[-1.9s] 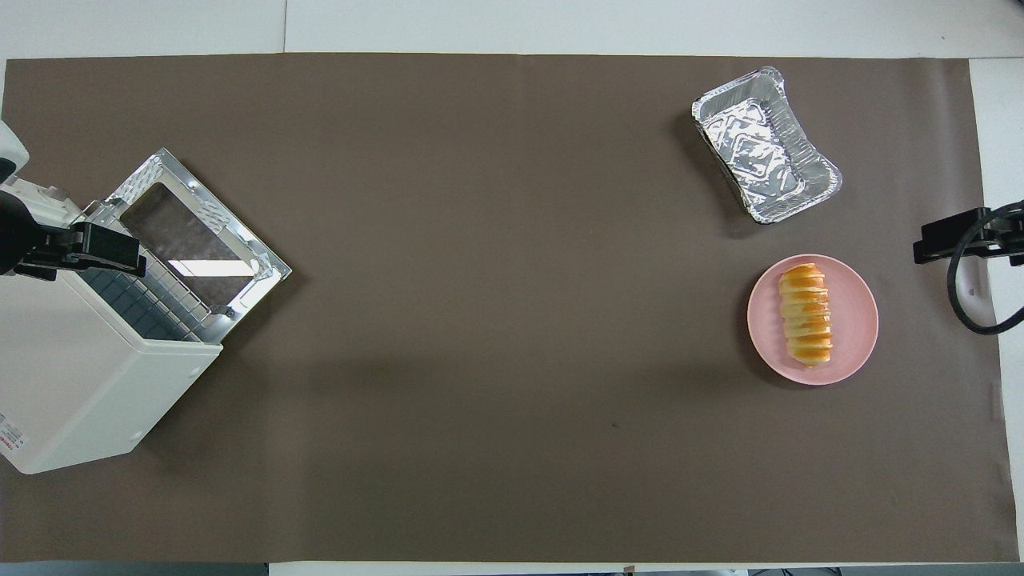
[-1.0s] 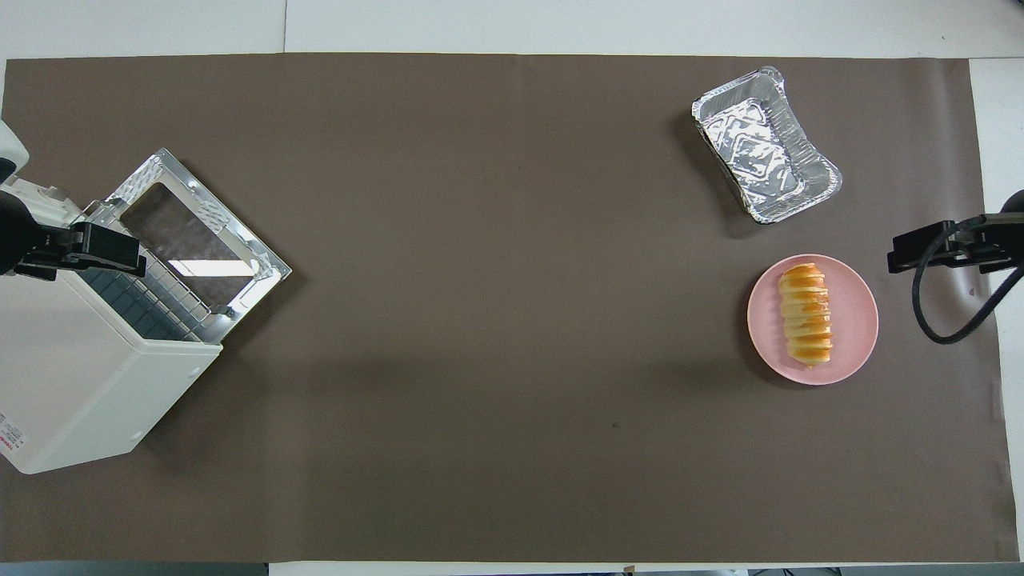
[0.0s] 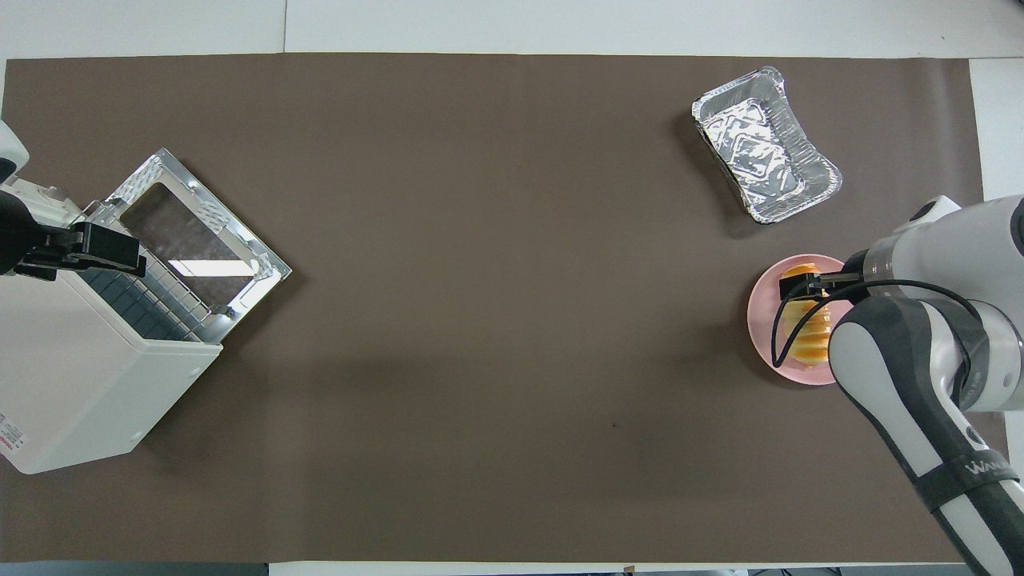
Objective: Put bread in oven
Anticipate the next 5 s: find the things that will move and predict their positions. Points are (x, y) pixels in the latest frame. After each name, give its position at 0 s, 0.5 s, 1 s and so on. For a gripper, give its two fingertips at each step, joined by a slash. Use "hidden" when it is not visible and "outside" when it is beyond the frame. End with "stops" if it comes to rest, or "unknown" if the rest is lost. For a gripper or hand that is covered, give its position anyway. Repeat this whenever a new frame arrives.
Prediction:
ridged golden bread roll: (805, 314) (805, 314) (805, 314) (805, 314) (812, 308) (840, 262) (836, 219) (815, 176) (794, 136) (775, 139) (761, 146)
robot's right gripper: (846, 295)/(784, 295) (830, 303)/(771, 303) (834, 319)/(779, 318) (818, 319)/(789, 319) (820, 315)/(800, 314) (863, 268)/(837, 268) (871, 210)/(840, 219) (860, 162)/(830, 172) (811, 134)/(783, 145) (789, 129)/(762, 140) (781, 145)/(751, 157)

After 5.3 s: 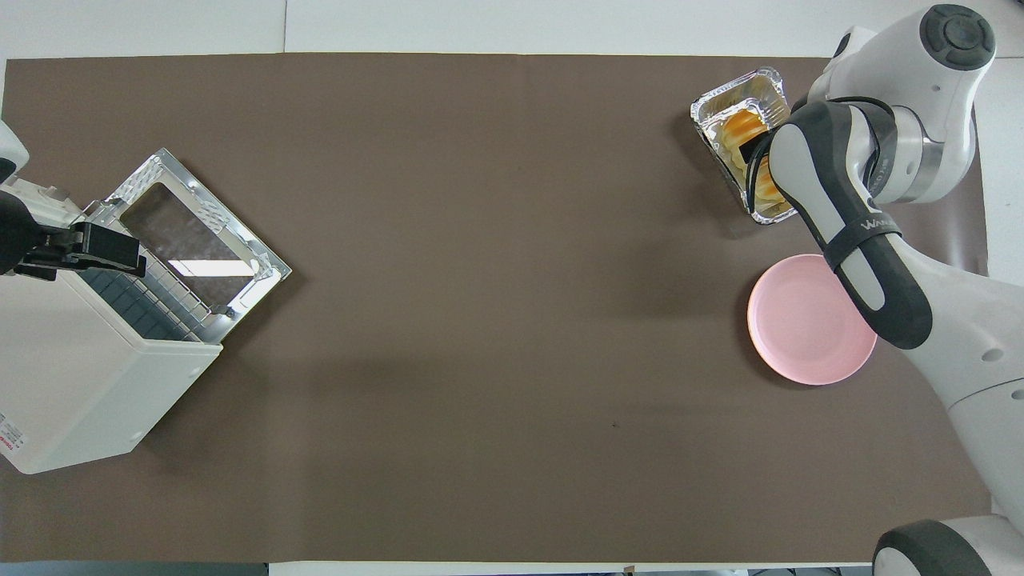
ridged golden bread roll: (758, 154) (758, 154) (758, 154) (758, 154) (758, 154) (758, 154) (759, 153) (747, 145) (648, 145) (526, 167) (444, 193)
aluminium foil tray: (765, 144) (765, 144) (765, 144) (765, 144) (765, 144) (765, 144) (765, 143) (753, 136) (647, 134) (519, 158) (435, 185)
robot's right gripper: (796, 138)/(745, 158) (819, 133)/(764, 154) (844, 139)/(792, 161) (827, 133)/(780, 158) (828, 131)/(784, 156) (818, 137)/(784, 157) (810, 142)/(789, 154) (791, 140)/(790, 141) (712, 133)/(711, 134) (573, 168)/(572, 168) (483, 193)/(482, 193)

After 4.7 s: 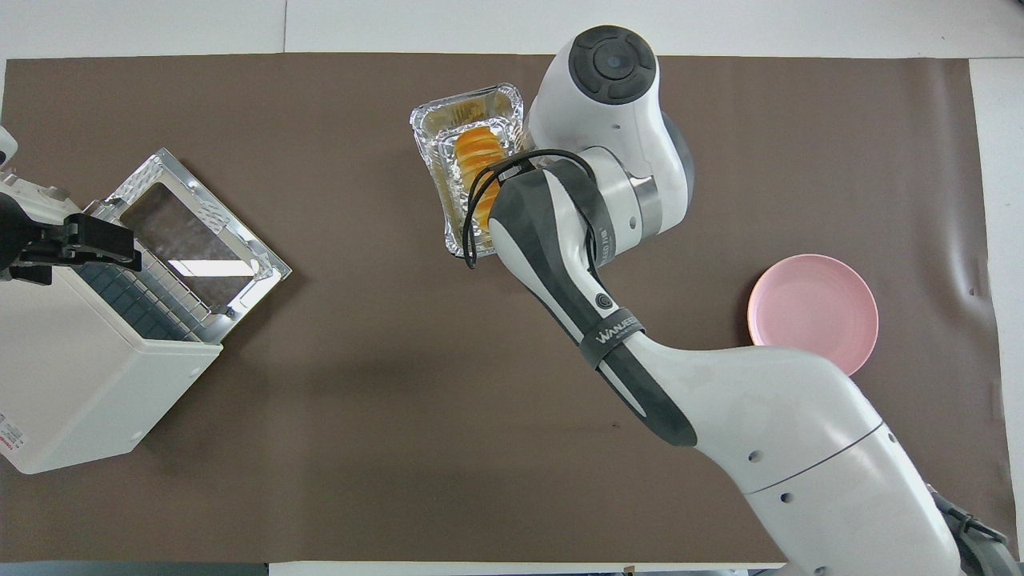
ridged golden bread roll: (486, 178) (423, 200) (374, 218) (359, 225) (369, 226) (382, 240) stops
aluminium foil tray: (478, 170) (414, 192) (364, 211) (349, 221) (360, 221) (370, 232) stops
robot's left gripper: (130, 260)/(45, 273) (130, 260)/(45, 274) (129, 259)/(44, 272) (129, 258)/(44, 271) (129, 257)/(44, 271) (133, 245)/(48, 259) (195, 204)/(116, 223) (314, 150)/(248, 175) (422, 170)/(368, 192) (435, 183)/(386, 202) (428, 199)/(390, 214)
robot's right gripper: (536, 180)/(534, 180) (460, 200)/(459, 200) (421, 221)/(420, 221) (403, 230)/(402, 230) (409, 223)/(405, 225) (429, 211)/(403, 220) (493, 164)/(431, 187) (705, 135)/(635, 155) (892, 207)/(814, 212) (972, 254)/(892, 251) (1002, 248)/(922, 241)

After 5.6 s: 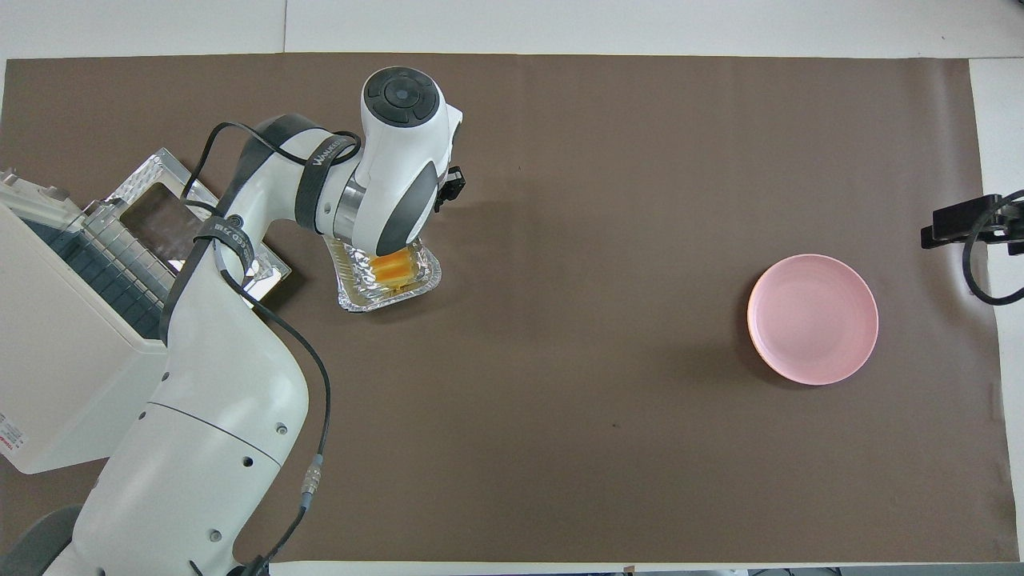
ridged golden bread roll: (382, 240) (384, 239) (343, 231) (273, 231) (216, 225) (173, 225) (157, 231) (150, 245) (140, 265) (141, 273) (138, 278)
aluminium foil tray: (370, 232) (371, 231) (331, 226) (260, 230) (199, 228) (155, 228) (138, 233) (131, 247) (122, 261) (123, 268) (120, 273)
robot's left gripper: (432, 205)/(400, 216) (412, 218)/(411, 218) (370, 207)/(369, 207) (292, 197)/(291, 198) (230, 185)/(229, 185) (193, 184)/(192, 185) (177, 196)/(176, 196) (172, 206)/(171, 207) (159, 228)/(158, 229) (162, 235)/(161, 236) (161, 243)/(160, 244)
robot's right gripper: (1004, 247)/(923, 240) (1003, 245)/(920, 234) (955, 238)/(871, 237) (966, 240)/(882, 238) (968, 238)/(883, 236) (982, 244)/(895, 242) (995, 259)/(908, 255) stops

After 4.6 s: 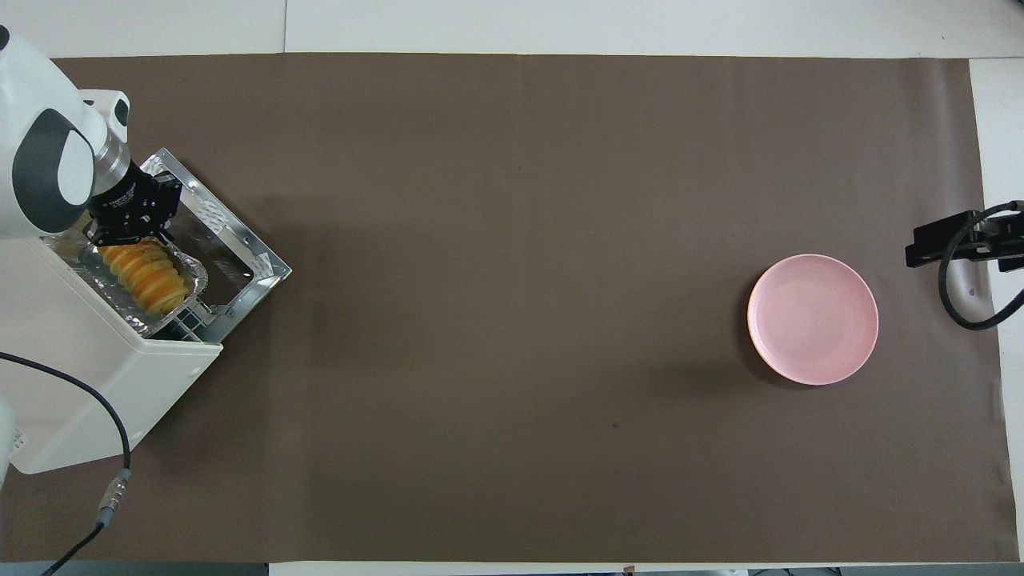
ridged golden bread roll: (141, 274) (137, 279) (128, 284) (122, 286) (119, 285) (117, 285) (114, 286) stops
aluminium foil tray: (123, 269) (120, 274) (109, 278) (103, 282) (99, 280) stops
robot's left gripper: (162, 236)/(161, 237) (160, 243)/(159, 244) (150, 248)/(149, 248) (145, 252)/(144, 253) (144, 250)/(143, 250) (139, 248)/(138, 249) (145, 242)/(123, 256) (159, 223)/(101, 259) (157, 222)/(96, 255) (156, 219)/(93, 251) (153, 205)/(84, 238)

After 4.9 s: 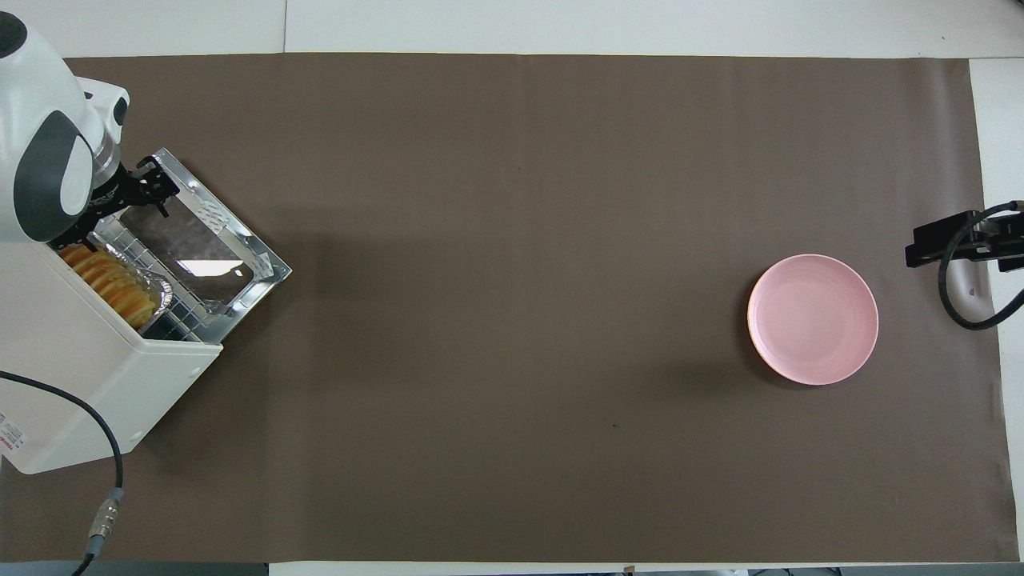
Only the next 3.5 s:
robot's left gripper: (156, 211)/(89, 243) (109, 200)/(30, 232) (37, 232)/outside (41, 285)/outside (56, 291)/outside (83, 277)/(0, 285) (102, 261)/(21, 267) (108, 257)/(26, 260)

